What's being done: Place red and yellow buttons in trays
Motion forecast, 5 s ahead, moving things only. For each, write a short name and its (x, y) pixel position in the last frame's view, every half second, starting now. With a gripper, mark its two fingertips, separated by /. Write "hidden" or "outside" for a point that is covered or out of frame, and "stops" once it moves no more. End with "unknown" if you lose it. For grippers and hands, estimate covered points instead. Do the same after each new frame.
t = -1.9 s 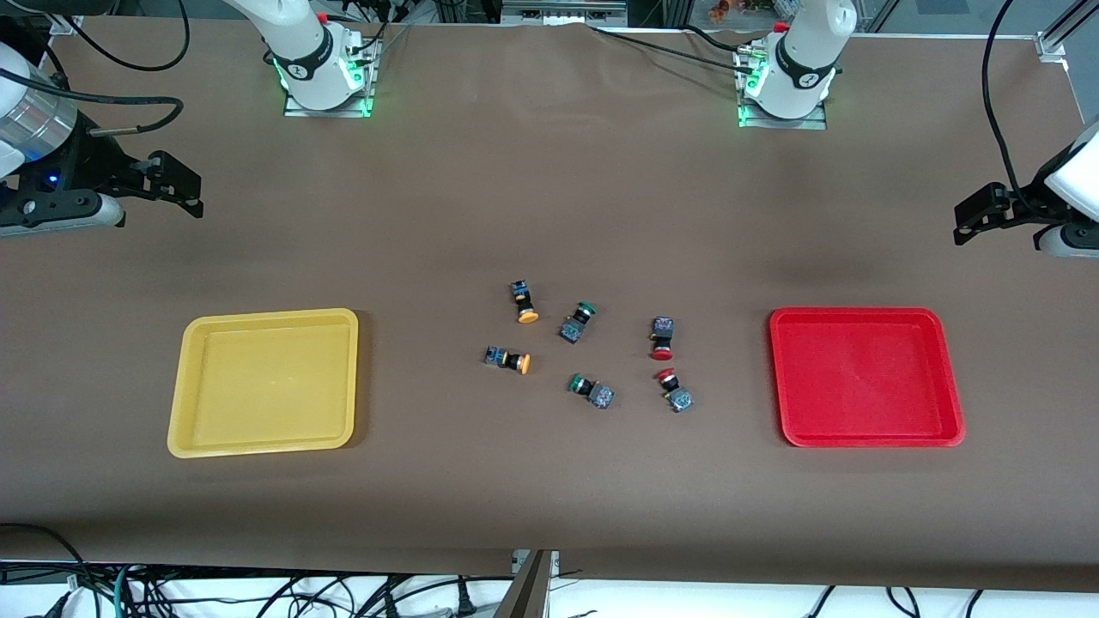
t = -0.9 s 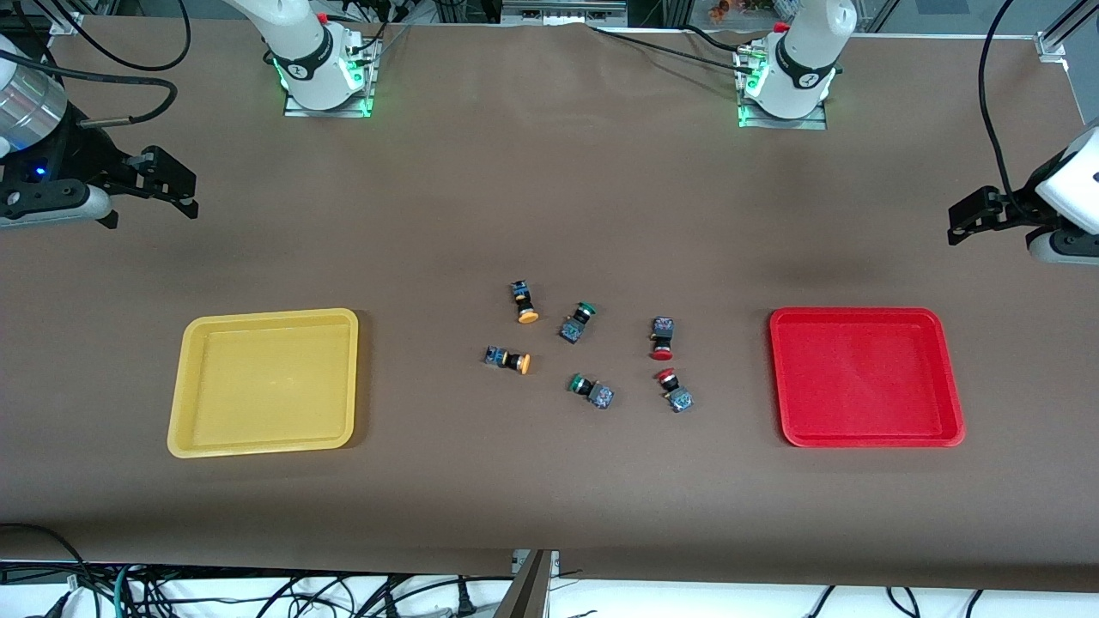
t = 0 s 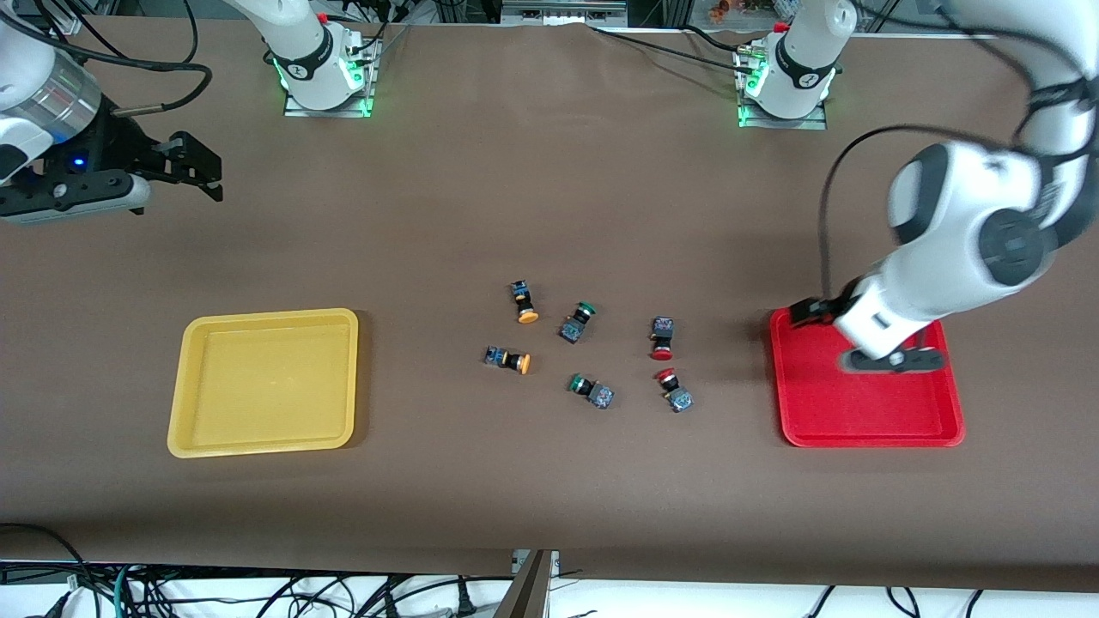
yellow push button: (507, 360) (507, 360) (507, 360) (507, 360) (507, 360) (507, 360) hidden hidden (285, 395) hidden hidden
red push button: (675, 391) (675, 391) (675, 391) hidden hidden hidden hidden hidden (822, 388) stops
robot's left gripper: (795, 323)/(850, 323) (725, 400)/(773, 387) (664, 413)/(706, 394) (657, 407)/(697, 388) (663, 399)/(682, 391) (708, 404)/(729, 396) (836, 405)/(863, 403) (864, 387)/(889, 388) (813, 391)/(835, 393) (804, 387)/(853, 391) (707, 342)/(757, 347)
robot's right gripper: (145, 208)/(217, 196) (213, 218)/(280, 201) (377, 306)/(428, 288) (461, 345)/(500, 317) (476, 367)/(510, 336) (479, 376)/(511, 345) (471, 373)/(483, 363) (366, 368)/(380, 357) (269, 391)/(283, 379) (275, 402)/(305, 380) (269, 405)/(308, 376)

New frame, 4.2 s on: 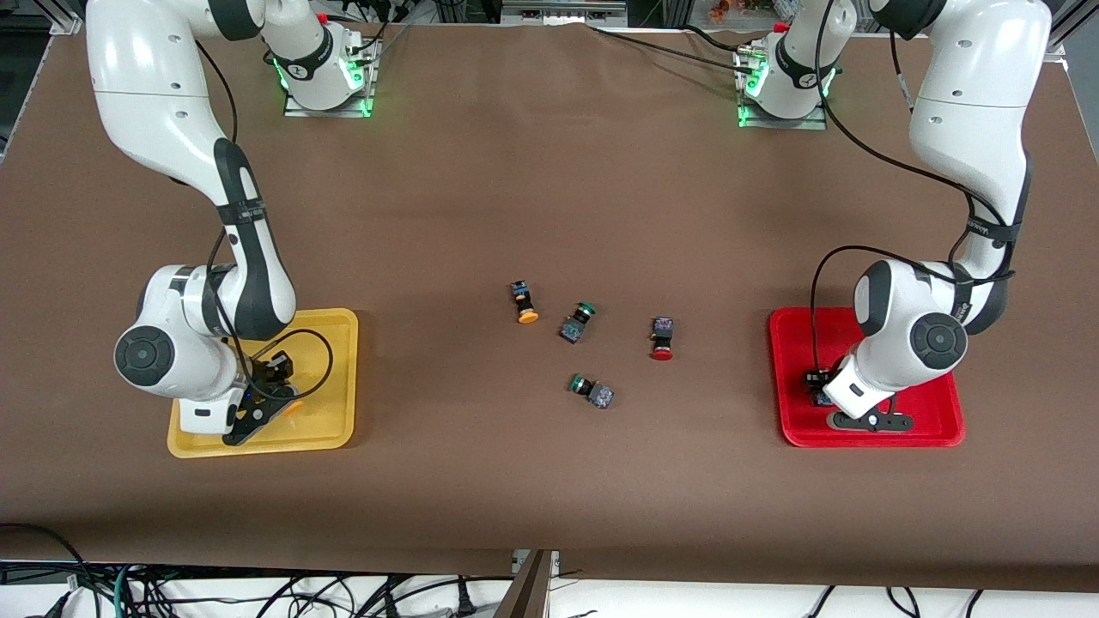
red push button: (661, 338) hidden hidden hidden hidden hidden hidden (901, 357) (890, 368) stops
robot's left gripper: (808, 390)/(838, 391) (770, 364)/(821, 370) (668, 339)/(714, 342) (642, 332)/(686, 336) (640, 333)/(673, 336) (659, 339)/(679, 340) (783, 341)/(806, 342) (893, 348)/(915, 354) (879, 360)/(902, 367) (883, 366)/(933, 380) (947, 331)/(1015, 347)
robot's right gripper: (271, 395)/(286, 383) (269, 405)/(308, 376) (269, 405)/(308, 376) (269, 405)/(308, 376) (272, 403)/(312, 376) (272, 403)/(312, 376) (280, 395)/(321, 373) (375, 361)/(422, 341) (358, 362)/(406, 345) stops

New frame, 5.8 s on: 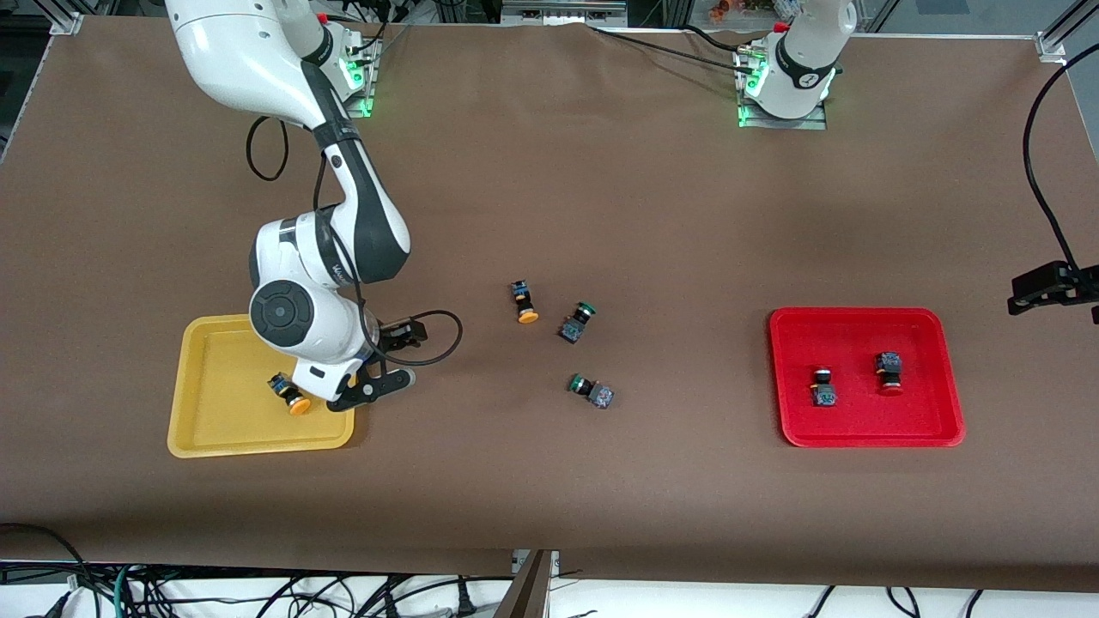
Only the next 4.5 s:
yellow push button: (524, 302) hidden hidden (524, 302) (524, 302) hidden (319, 357) (319, 361) stops
robot's left gripper: (1013, 306)/(1092, 314) (1001, 293)/(1076, 300) (993, 280)/(1070, 288) (953, 266)/(1032, 275) (947, 238)/(1025, 246) stops
robot's right gripper: (367, 359)/(415, 342) (454, 311)/(503, 303) (483, 297)/(528, 290) (495, 289)/(537, 281) (501, 293)/(517, 290) (358, 329)/(374, 321) (309, 348)/(324, 340) (297, 359)/(325, 346) (305, 327)/(357, 313) (223, 237)/(285, 221)

